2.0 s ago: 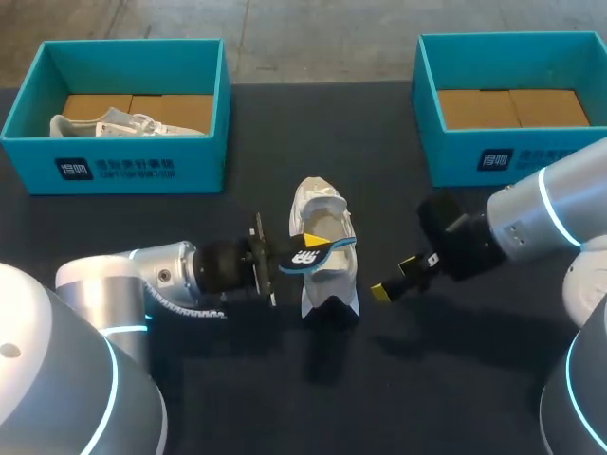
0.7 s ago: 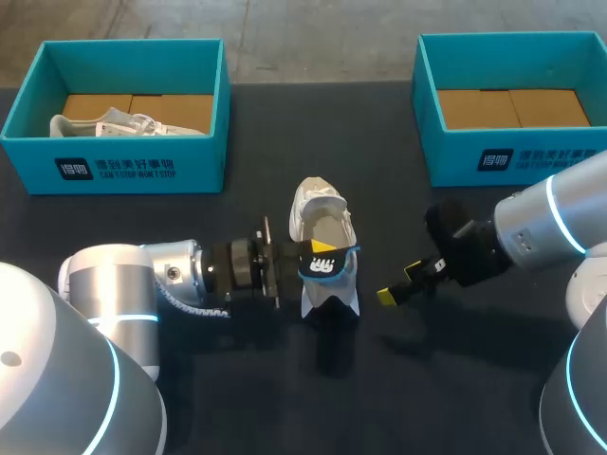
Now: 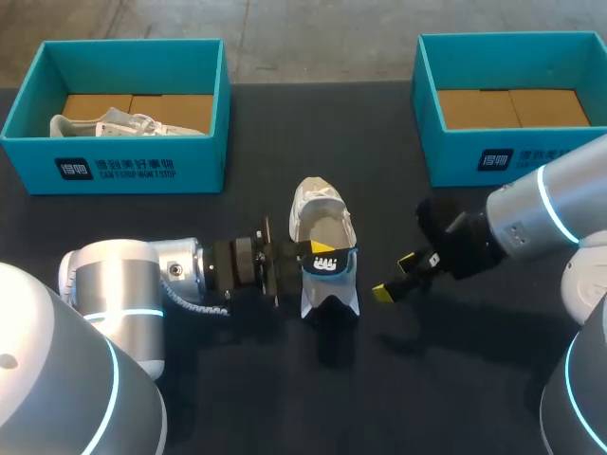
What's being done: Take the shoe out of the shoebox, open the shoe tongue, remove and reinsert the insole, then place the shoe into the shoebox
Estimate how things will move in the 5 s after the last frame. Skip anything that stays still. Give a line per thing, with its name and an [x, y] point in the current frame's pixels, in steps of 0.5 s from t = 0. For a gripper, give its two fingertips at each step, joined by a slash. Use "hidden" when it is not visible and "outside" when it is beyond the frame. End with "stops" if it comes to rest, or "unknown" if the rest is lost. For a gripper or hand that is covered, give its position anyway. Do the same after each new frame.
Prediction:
black and blue insole: [327, 261] [327, 263] [333, 265] [335, 264] [333, 260] [331, 256] [335, 261] [332, 257] [327, 251] [329, 255] [326, 248]
robot's left gripper: [334, 252]/[334, 255] [329, 256]/[329, 259] [329, 239]/[332, 264] [331, 237]/[335, 262] [328, 254]/[328, 257] [327, 248]/[328, 254] [325, 237]/[328, 259] [325, 253]/[325, 256] [324, 252]/[325, 255] [330, 236]/[331, 260] [331, 252]/[331, 255]
robot's right gripper: [378, 295]/[401, 270] [374, 275]/[395, 249] [369, 268]/[391, 242] [372, 270]/[395, 245] [375, 274]/[398, 249] [377, 276]/[400, 252] [378, 276]/[401, 253] stops

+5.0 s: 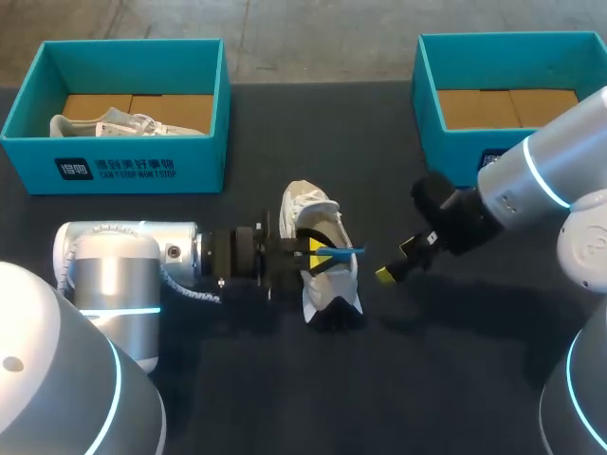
robot's left gripper: [331, 252]/[331, 255] [328, 255]/[328, 257] [333, 235]/[335, 264] [333, 256]/[333, 259] [329, 254]/[329, 257] [333, 235]/[333, 258] [334, 252]/[334, 255] [329, 251]/[329, 254] [335, 235]/[334, 255] [331, 256]/[330, 258] [331, 243]/[330, 253]
robot's right gripper: [381, 278]/[403, 254] [374, 269]/[392, 240] [366, 270]/[383, 239] [371, 271]/[391, 241] [382, 279]/[404, 251] [384, 279]/[406, 251] [383, 281]/[406, 254] [382, 284]/[404, 256] stops

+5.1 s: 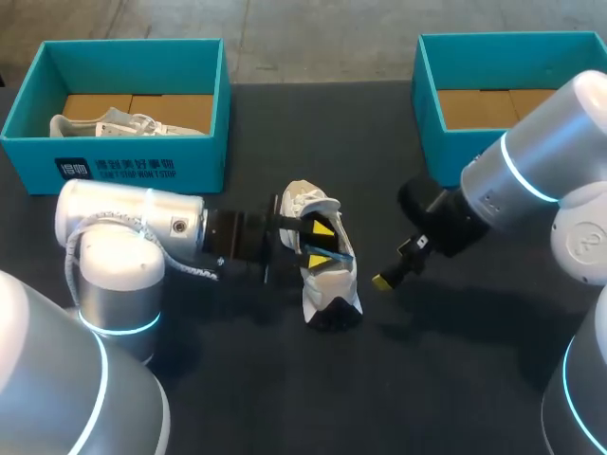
robot's left gripper: [332, 237]/[330, 256] [331, 253]/[330, 262] [323, 260]/[323, 261] [324, 230]/[319, 268] [316, 246]/[314, 257] [309, 241]/[309, 242] [309, 239]/[309, 240] [308, 242]/[308, 243] [295, 237]/[295, 238] [300, 228]/[300, 229] [299, 224]/[299, 225]
robot's right gripper: [379, 284]/[401, 256] [377, 284]/[400, 256] [375, 286]/[398, 258] [373, 287]/[396, 259] [375, 280]/[399, 251] [380, 280]/[405, 250] [380, 281]/[405, 251] [382, 276]/[407, 246] [405, 256]/[429, 225] [431, 224]/[451, 193] [436, 216]/[455, 183]

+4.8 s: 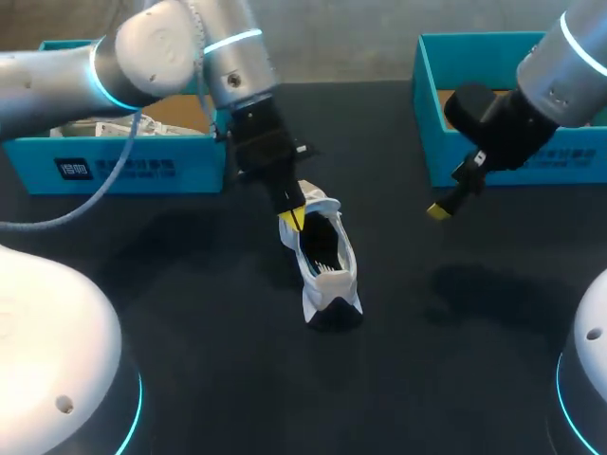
robot's left gripper: [300, 228]/[299, 228] [301, 227]/[300, 227] [312, 238]/[311, 238] [319, 250]/[319, 250] [318, 250]/[318, 250] [318, 258]/[317, 258] [318, 269]/[318, 269] [326, 268]/[325, 268] [326, 279]/[326, 279] [332, 283]/[332, 283] [330, 273]/[329, 274]

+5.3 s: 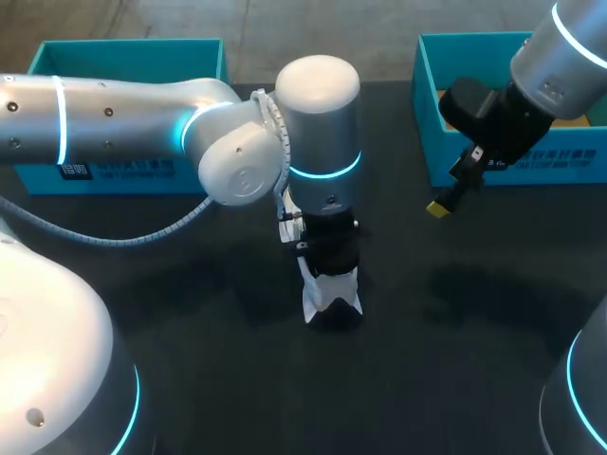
robot's left gripper: [330, 277]/[329, 277] [327, 257]/[326, 257] [327, 256]/[326, 256] [322, 244]/[321, 244] [314, 234]/[312, 235] [330, 230]/[293, 238] [343, 225]/[294, 232] [346, 210]/[296, 220] [337, 186]/[286, 200] [311, 185]/[285, 191] [315, 193]/[296, 197]

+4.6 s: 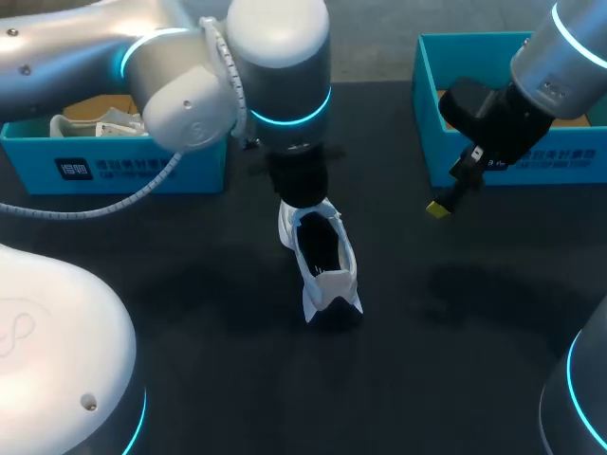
robot's left gripper: [310, 185]/[288, 190] [315, 196]/[297, 200] [315, 210]/[300, 212] [320, 214]/[304, 217] [324, 226]/[308, 230] [329, 231]/[312, 239] [329, 213]/[313, 236] [329, 204]/[305, 247] [330, 204]/[308, 248] [319, 209]/[310, 254] [322, 236]/[326, 283]

